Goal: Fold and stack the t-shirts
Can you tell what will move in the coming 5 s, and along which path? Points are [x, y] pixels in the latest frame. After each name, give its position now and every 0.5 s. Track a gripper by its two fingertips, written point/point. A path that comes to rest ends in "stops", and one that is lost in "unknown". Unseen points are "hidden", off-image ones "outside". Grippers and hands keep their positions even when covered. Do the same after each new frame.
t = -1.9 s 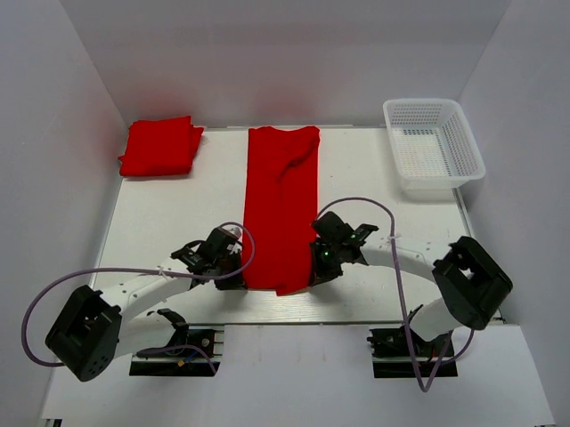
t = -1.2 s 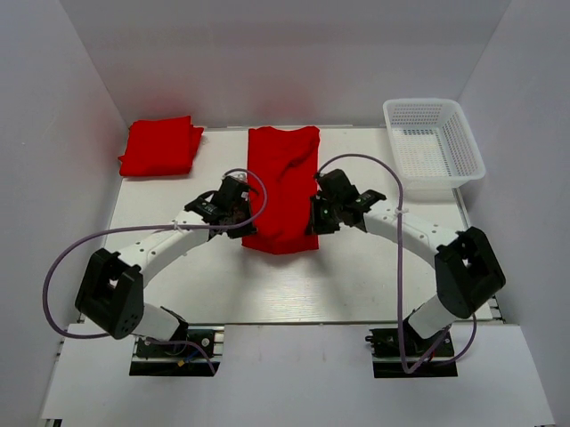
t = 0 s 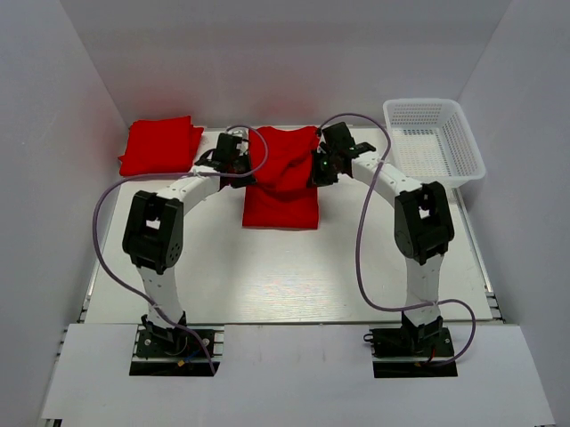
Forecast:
red t-shirt: [281, 179] [281, 178] [281, 177] [281, 176] [281, 176] [282, 177] [285, 191] [290, 220] [291, 217] [292, 210] [292, 206]
robot's left gripper: [255, 182]/[255, 182] [254, 177]/[254, 177] [224, 159]/[247, 150] [223, 214]/[247, 208] [235, 221]/[250, 219] [246, 224]/[248, 224] [247, 235]/[247, 235] [248, 256]/[248, 256] [247, 229]/[247, 229] [253, 189]/[253, 189] [253, 175]/[253, 175]
robot's right gripper: [308, 186]/[308, 186] [307, 183]/[308, 183] [305, 146]/[326, 152] [306, 210]/[328, 213] [301, 215]/[320, 218] [306, 221]/[312, 222] [316, 232]/[316, 232] [328, 263]/[328, 263] [327, 238]/[327, 238] [332, 211]/[332, 211] [329, 188]/[329, 188]

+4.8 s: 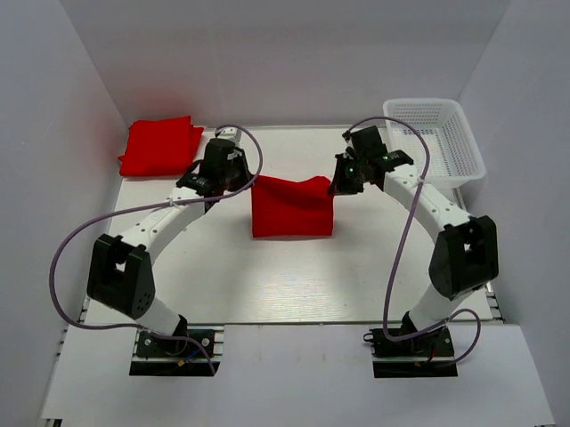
red t-shirt: [292, 207] [291, 205] [290, 204] [291, 201] [291, 201] [291, 201] [286, 191] [265, 165] [216, 139] [191, 131] [178, 126]
robot's left gripper: [252, 178]/[252, 178] [251, 175]/[251, 175] [251, 173]/[251, 173] [234, 159]/[258, 152] [240, 197]/[263, 193] [257, 202]/[270, 201] [267, 197]/[267, 197] [251, 150]/[251, 150] [212, 119]/[212, 119] [185, 115]/[186, 115] [173, 110]/[173, 110]
robot's right gripper: [330, 193]/[330, 193] [326, 184]/[326, 184] [323, 183]/[323, 183] [314, 151]/[332, 162] [317, 177]/[338, 184] [323, 196]/[344, 203] [336, 200]/[359, 205] [348, 204]/[372, 210] [353, 202]/[378, 209] [348, 198]/[373, 205] [343, 201]/[367, 209]

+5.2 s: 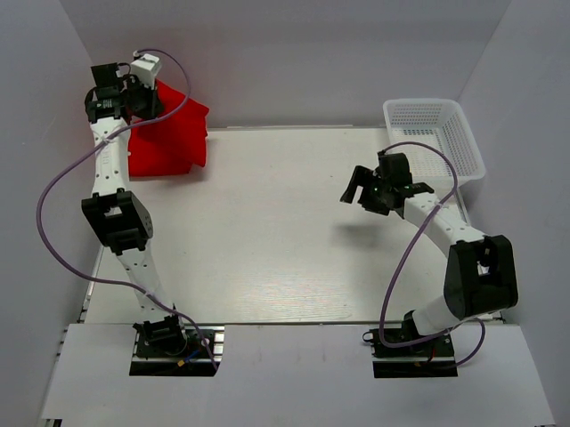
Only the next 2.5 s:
red t-shirt: [173, 124] [163, 129] [160, 143] stops
robot's left gripper: [162, 106]/[162, 107] [148, 110]/[149, 111] [133, 128]/[134, 128] [121, 133]/[128, 134] [101, 135]/[129, 134] [180, 131]/[207, 129]
robot's right gripper: [342, 199]/[366, 207] [339, 196]/[362, 205] [336, 192]/[359, 200] [332, 193]/[355, 202] [332, 194]/[355, 202] [340, 195]/[364, 201]

